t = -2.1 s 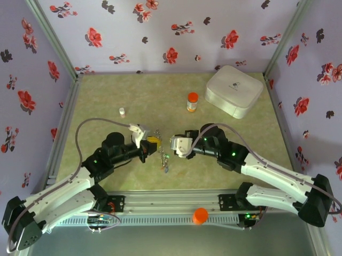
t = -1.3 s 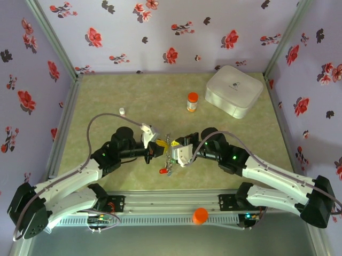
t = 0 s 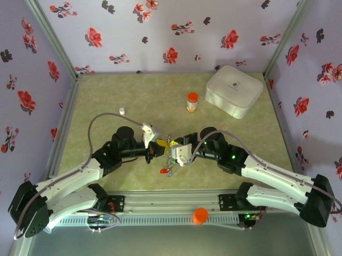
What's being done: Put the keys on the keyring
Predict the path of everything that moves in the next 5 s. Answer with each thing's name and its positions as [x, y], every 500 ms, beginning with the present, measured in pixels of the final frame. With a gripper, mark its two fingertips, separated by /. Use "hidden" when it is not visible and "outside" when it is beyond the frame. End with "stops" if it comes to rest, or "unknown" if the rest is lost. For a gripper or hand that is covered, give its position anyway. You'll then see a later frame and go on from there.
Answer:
key with green tag: [172, 146] [172, 147] [171, 148] [171, 150] [172, 151] [172, 152] [172, 154] [173, 156] [172, 155] [172, 153] [171, 152]
robot's left gripper: [169, 146]/[169, 146] [169, 146]/[169, 146] [169, 147]/[169, 147] [167, 145]/[167, 145] [168, 148]/[168, 148] [169, 150]/[169, 150] [169, 151]/[169, 151] [167, 149]/[168, 154] [169, 152]/[169, 152] [166, 152]/[166, 152] [166, 151]/[166, 151]
robot's right gripper: [171, 144]/[171, 144] [172, 147]/[172, 147] [172, 149]/[172, 148] [176, 152]/[176, 145] [173, 151]/[174, 148] [171, 152]/[172, 148] [170, 151]/[170, 150] [172, 152]/[172, 152] [172, 152]/[172, 152] [175, 156]/[177, 145] [173, 156]/[175, 146]

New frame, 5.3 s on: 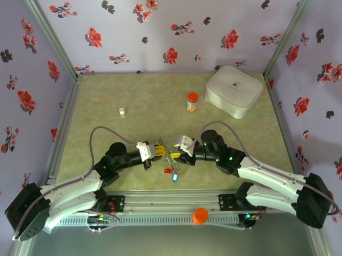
key with green tag: [170, 152] [170, 151] [171, 153] [171, 155] [172, 157] [173, 158] [174, 158] [172, 154] stops
robot's right gripper: [172, 154]/[173, 147] [172, 151]/[172, 151] [171, 154]/[171, 154] [175, 152]/[176, 147] [171, 153]/[171, 151] [171, 153]/[171, 153] [172, 153]/[172, 153] [171, 154]/[171, 152] [174, 157]/[175, 150] [172, 153]/[173, 148] [172, 153]/[172, 152]

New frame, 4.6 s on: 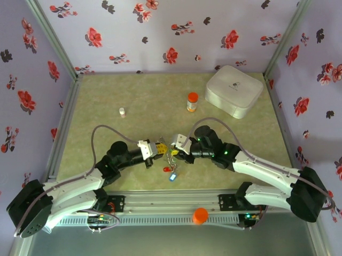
key with green tag: [171, 151] [172, 152] [172, 153] [174, 154] [175, 155] [175, 156] [176, 156] [176, 156] [173, 152] stops
robot's right gripper: [172, 152]/[173, 149] [172, 153]/[173, 152] [177, 151]/[179, 144] [172, 149]/[173, 143] [172, 151]/[172, 147] [172, 150]/[172, 150] [175, 150]/[175, 150] [173, 152]/[173, 152] [178, 150]/[179, 143] [175, 155]/[177, 148] [174, 151]/[174, 148]

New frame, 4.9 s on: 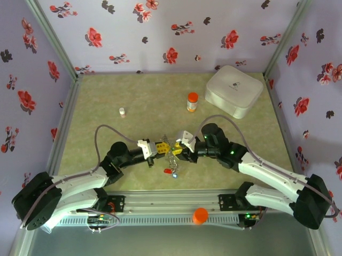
large metal keyring with tagged keys: [170, 153] [170, 153] [170, 154] [171, 154] [173, 155] [174, 156] [174, 157] [175, 159] [174, 159] [173, 158] [172, 156]
key with green tag: [173, 149] [175, 150] [175, 151] [175, 153] [176, 155] [178, 156] [180, 157] [181, 158] [180, 158] [178, 155] [177, 153]
robot's left gripper: [170, 147]/[170, 147] [171, 147]/[171, 147] [172, 149]/[172, 149] [172, 149]/[172, 149] [173, 151]/[173, 151] [174, 151]/[174, 151] [173, 145]/[174, 150] [173, 150]/[173, 154] [174, 153]/[174, 153] [172, 153]/[172, 153] [172, 151]/[172, 151]
robot's right gripper: [173, 152]/[174, 148] [175, 151]/[175, 151] [175, 154]/[175, 154] [178, 154]/[179, 148] [176, 151]/[176, 148] [175, 151]/[175, 150] [178, 152]/[178, 152] [177, 154]/[177, 154] [177, 155]/[177, 150] [178, 159]/[179, 151] [177, 153]/[177, 153]

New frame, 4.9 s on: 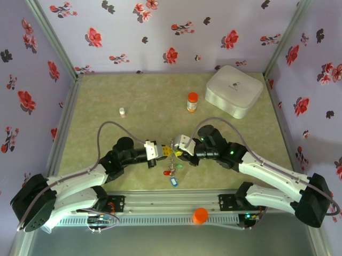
large metal keyring with tagged keys: [172, 156] [172, 155] [173, 155] [169, 153] [157, 150] [146, 147] [151, 150] [165, 154] stops
key with green tag: [177, 153] [177, 152] [178, 151] [173, 149] [162, 144] [151, 140] [167, 148] [186, 158] stops
robot's left gripper: [172, 151]/[172, 151] [172, 151]/[172, 151] [172, 151]/[172, 151] [172, 150]/[172, 150] [159, 135]/[168, 149] [110, 121]/[129, 124] [108, 127]/[125, 129] [108, 129]/[125, 130] [93, 126]/[113, 124] [82, 131]/[100, 126] [94, 125]/[111, 123]
robot's right gripper: [176, 154]/[177, 152] [177, 153]/[177, 153] [175, 153]/[175, 153] [180, 148]/[180, 148] [183, 147]/[183, 147] [154, 137]/[154, 137] [166, 147]/[166, 147] [191, 158]/[191, 155] [195, 136]/[203, 128] [227, 123]/[238, 123] [232, 117]/[243, 118]

